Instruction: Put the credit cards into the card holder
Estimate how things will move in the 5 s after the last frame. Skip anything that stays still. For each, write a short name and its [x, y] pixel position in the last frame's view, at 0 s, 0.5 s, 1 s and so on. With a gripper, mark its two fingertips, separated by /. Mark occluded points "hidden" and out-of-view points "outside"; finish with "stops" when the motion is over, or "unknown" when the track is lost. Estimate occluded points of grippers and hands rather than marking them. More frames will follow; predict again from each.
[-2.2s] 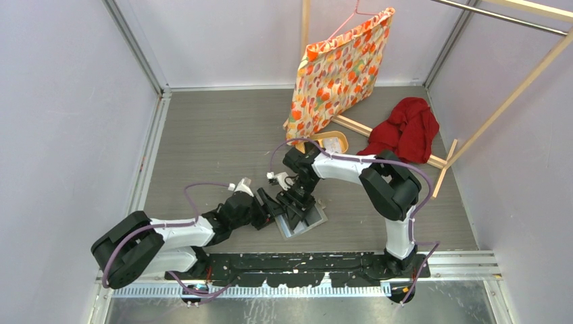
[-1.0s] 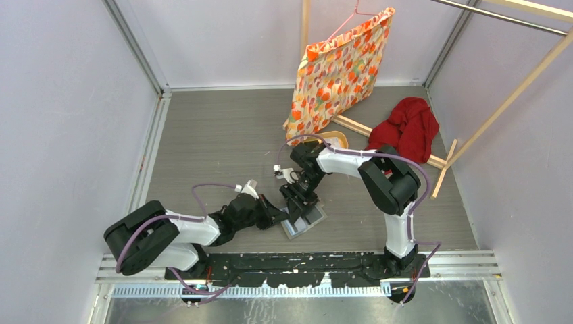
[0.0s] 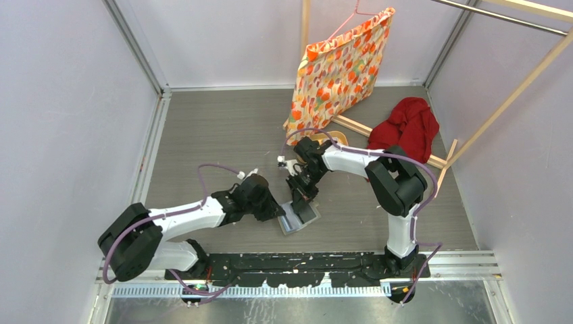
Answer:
grey card holder: [298, 216] [299, 217] [301, 217] [306, 215] [309, 213] [310, 213] [310, 212] [309, 212] [305, 214] [302, 215] [300, 216]
robot's left gripper: [282, 214]/[284, 213] [282, 218]/[290, 213] [287, 216]/[296, 211] [293, 215]/[294, 214] [294, 214]/[295, 213] [296, 213]/[297, 213] [296, 213]/[297, 212] [298, 212]/[300, 211] [299, 212]/[305, 207] [296, 212]/[304, 202] [297, 211]/[303, 198]
robot's right gripper: [296, 212]/[296, 212] [296, 215]/[296, 214] [296, 214]/[297, 214] [298, 212]/[298, 212] [313, 193]/[318, 187] [327, 205]/[336, 198] [330, 202]/[330, 202] [319, 200]/[319, 200] [310, 201]/[310, 201] [305, 201]/[305, 201] [304, 200]/[304, 200]

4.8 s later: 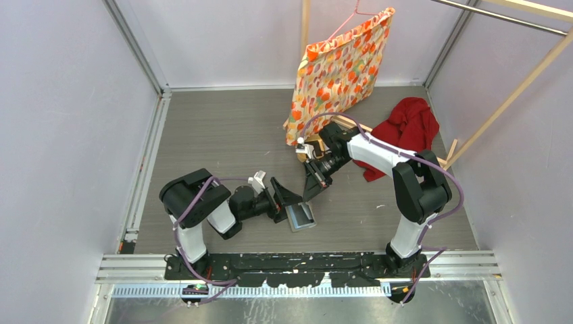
grey card holder: [301, 216] [300, 216] [301, 214] [303, 214] [305, 215] [303, 216] [300, 219] [298, 219] [308, 217] [319, 213] [323, 211]
robot's left gripper: [296, 211]/[303, 198] [297, 208]/[302, 195] [296, 206]/[301, 193] [297, 206]/[303, 193] [298, 205]/[303, 193] [297, 206]/[304, 195] [288, 215]/[301, 205] [288, 216]/[302, 206] [299, 211]/[312, 203] [315, 208]/[329, 200] [320, 206]/[335, 197]
robot's right gripper: [304, 200]/[304, 200] [298, 208]/[298, 208] [296, 207]/[299, 205] [311, 191]/[313, 188] [339, 219]/[339, 219] [327, 218]/[327, 218] [316, 211]/[316, 211] [312, 214]/[312, 214] [315, 212]/[315, 212] [321, 208]/[321, 208] [334, 198]/[334, 198]

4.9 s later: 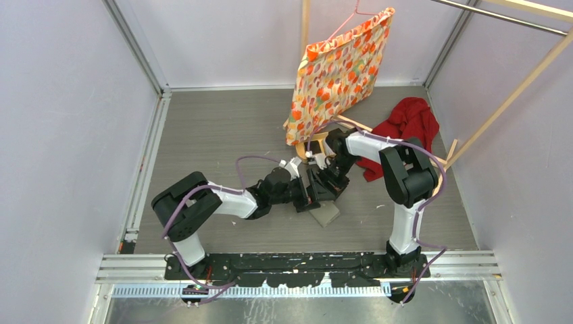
robot's left gripper: [320, 206]/[335, 197] [318, 203]/[335, 197] [287, 177]/[306, 183] [293, 199]/[306, 202] [298, 198]/[311, 201] [301, 197]/[314, 199] [305, 198]/[314, 199] [307, 198]/[313, 199] [303, 200]/[311, 200] [294, 208]/[305, 205] [305, 213]/[313, 209]
robot's right gripper: [329, 203]/[330, 203] [347, 179]/[347, 179] [336, 181]/[347, 167] [334, 201]/[340, 197] [333, 198]/[336, 196] [334, 197]/[334, 197] [332, 197]/[332, 197] [326, 203]/[326, 203] stops

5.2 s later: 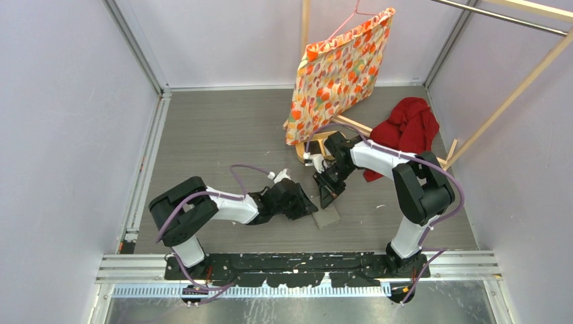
robot's left gripper: [311, 212]/[316, 209] [312, 211]/[318, 208] [312, 211]/[318, 208] [314, 210]/[320, 207] [314, 210]/[320, 207] [292, 208]/[310, 203] [290, 204]/[306, 200] [312, 205]/[324, 202] [311, 212]/[323, 207] [318, 212]/[324, 209] [319, 213]/[326, 209]
robot's right gripper: [323, 207]/[323, 207] [328, 205]/[329, 204] [334, 203]/[339, 199] [336, 203]/[338, 202] [337, 205]/[340, 203] [339, 203]/[339, 203] [340, 195]/[340, 195] [337, 194]/[337, 194] stops

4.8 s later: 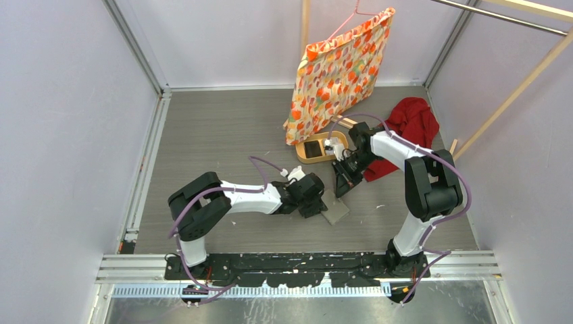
robot's left gripper: [319, 213]/[325, 209] [319, 213]/[326, 209] [320, 213]/[326, 209] [320, 213]/[326, 209] [320, 213]/[326, 209] [320, 213]/[326, 209] [320, 213]/[326, 209] [320, 213]/[326, 209] [320, 213]/[326, 209] [321, 212]/[327, 209] [300, 212]/[315, 211]
robot's right gripper: [337, 196]/[337, 196] [335, 202]/[335, 202] [336, 202]/[336, 202] [334, 201]/[334, 201] [335, 202]/[335, 202] [335, 203]/[335, 203] [335, 204]/[335, 204] [335, 205]/[335, 205] [335, 205]/[335, 205] [333, 211]/[335, 210] [341, 191]/[349, 181]

